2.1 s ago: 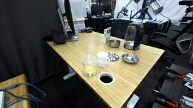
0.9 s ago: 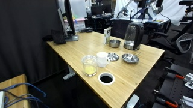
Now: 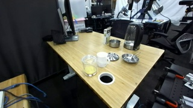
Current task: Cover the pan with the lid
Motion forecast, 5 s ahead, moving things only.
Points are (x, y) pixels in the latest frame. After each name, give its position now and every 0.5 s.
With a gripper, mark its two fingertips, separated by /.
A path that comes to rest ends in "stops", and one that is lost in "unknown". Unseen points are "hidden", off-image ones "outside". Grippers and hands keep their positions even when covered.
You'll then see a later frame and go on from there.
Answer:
gripper: (147, 10)/(130, 10) (131, 25)/(116, 24) (128, 28)/(114, 29) (128, 34)/(115, 35) (124, 47)/(112, 48) (122, 48)/(110, 49) (121, 49)/(109, 50) (118, 52)/(107, 52) (118, 53)/(107, 52) (118, 56)/(108, 55) (115, 56)/(110, 56)

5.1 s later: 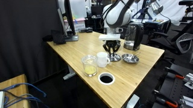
round steel lid: (114, 57) (112, 56) (112, 49) (119, 45) (125, 50) (131, 55) (132, 57) (131, 57) (130, 57) (130, 57) (128, 57)
gripper: (114, 56)/(110, 56) (112, 56)/(111, 56) (111, 47)/(111, 47) (120, 45)/(119, 45) (129, 50)/(128, 50) (132, 55)/(131, 55) (131, 56)/(131, 56) (130, 57)/(130, 57) stops

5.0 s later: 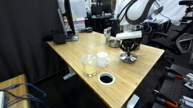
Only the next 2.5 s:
round steel lid: (128, 57) (128, 57) (126, 57) (125, 57) stops
gripper: (129, 56)/(128, 56) (131, 57)/(127, 57) (133, 57)/(125, 57) (136, 56)/(124, 57) (136, 52)/(123, 52) (136, 49)/(123, 48)

